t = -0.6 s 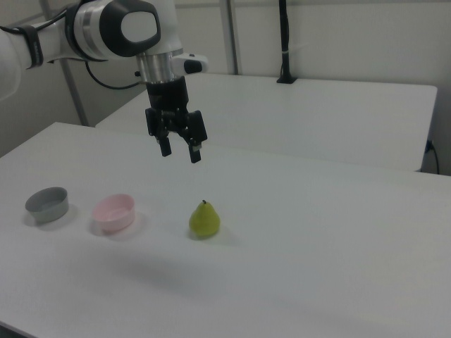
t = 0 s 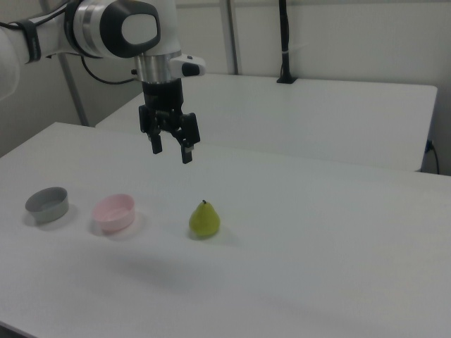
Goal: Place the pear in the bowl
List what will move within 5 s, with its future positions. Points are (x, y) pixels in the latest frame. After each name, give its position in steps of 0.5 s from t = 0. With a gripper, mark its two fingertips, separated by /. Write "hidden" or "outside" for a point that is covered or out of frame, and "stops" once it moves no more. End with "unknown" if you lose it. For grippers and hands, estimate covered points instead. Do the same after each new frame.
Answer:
green pear: (204, 220) (204, 220) (204, 220) (204, 220) (204, 220) (203, 220) (201, 192) (183, 166) (133, 157) (98, 164) (103, 179)
gripper: (187, 162)/(160, 154) (198, 163)/(171, 154) (212, 177)/(183, 170) (219, 209)/(190, 203) (219, 223)/(190, 219) (216, 226)/(191, 223) (220, 202)/(195, 199) (206, 170)/(180, 167) (142, 160)/(118, 158) (111, 171)/(87, 170) (119, 192)/(96, 191)

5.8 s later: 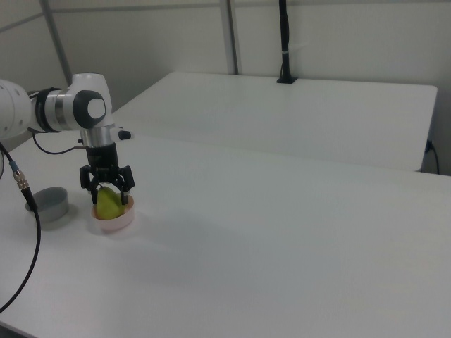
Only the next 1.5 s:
gripper: (124, 204)/(98, 203) (127, 192)/(100, 191) (131, 159)/(102, 156) (163, 160)/(134, 155)

